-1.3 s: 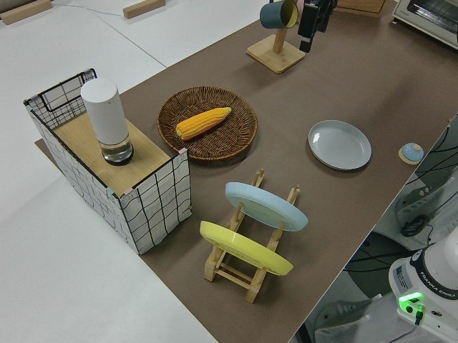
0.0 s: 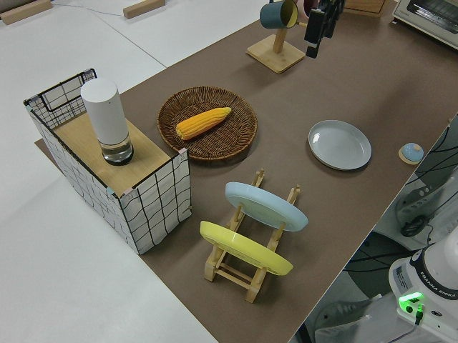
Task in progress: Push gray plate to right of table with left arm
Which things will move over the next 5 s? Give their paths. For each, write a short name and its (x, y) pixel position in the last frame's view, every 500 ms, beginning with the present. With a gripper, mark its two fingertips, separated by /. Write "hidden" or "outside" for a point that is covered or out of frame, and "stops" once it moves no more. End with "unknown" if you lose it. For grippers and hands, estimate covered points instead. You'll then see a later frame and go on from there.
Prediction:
gray plate: (340, 145) (340, 145) (340, 145) (340, 145) (340, 144) (341, 142) (347, 132) (354, 120) (364, 107) (373, 97) (382, 88)
black robot gripper: (311, 57)/(312, 56) (317, 93)/(318, 91) (323, 129)/(324, 127) (328, 158)/(329, 156) (328, 160)/(329, 159) (328, 163)/(329, 162) (336, 153)/(338, 152) (347, 140)/(348, 139) (359, 127)/(360, 125) (369, 117)/(370, 115) (378, 108)/(380, 106)

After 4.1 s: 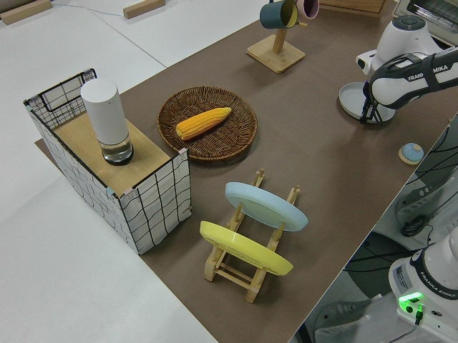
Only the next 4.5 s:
gray plate: (367, 103) (376, 95) (384, 86) (386, 83) stops
black robot gripper: (362, 123)/(364, 121) (372, 114)/(373, 113) (381, 105)/(382, 104) (383, 103)/(384, 101) (368, 97)/(370, 96) (350, 90)/(352, 89) (332, 83)/(334, 82) (316, 75)/(317, 73) (304, 66)/(305, 65) (305, 56)/(306, 55)

